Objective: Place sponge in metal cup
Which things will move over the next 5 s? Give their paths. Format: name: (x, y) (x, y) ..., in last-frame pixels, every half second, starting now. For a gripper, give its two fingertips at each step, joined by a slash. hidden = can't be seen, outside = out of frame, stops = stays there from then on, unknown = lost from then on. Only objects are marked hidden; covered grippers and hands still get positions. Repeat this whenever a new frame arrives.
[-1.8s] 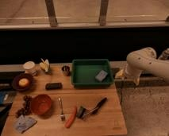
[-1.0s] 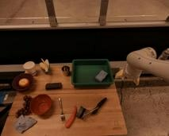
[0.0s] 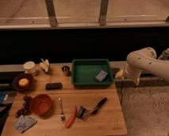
robot's right gripper: (116, 78)/(135, 83) (116, 77)/(135, 82) (104, 74)/(123, 76) (93, 69)/(110, 70) (85, 65)/(101, 66) (85, 65)/(101, 67) (87, 67)/(102, 70) (89, 69)/(103, 74) (90, 70)/(104, 75) (93, 70)/(106, 76) (95, 71)/(107, 77)

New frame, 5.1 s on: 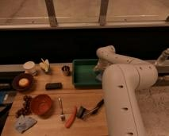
blue sponge: (102, 76) (100, 76) (97, 75) (91, 68) (81, 61) (76, 60) (77, 62) (68, 61) (64, 63) (63, 65) (65, 66)
robot's right gripper: (95, 72)/(108, 77) (98, 74)/(104, 76) (99, 73)/(99, 74) (93, 65)/(94, 65) (80, 57)/(81, 58) (76, 56)/(77, 56) (77, 59)/(78, 59) (68, 58)/(69, 58) (64, 59)/(65, 59) (60, 62)/(66, 61) (57, 63)/(71, 62)

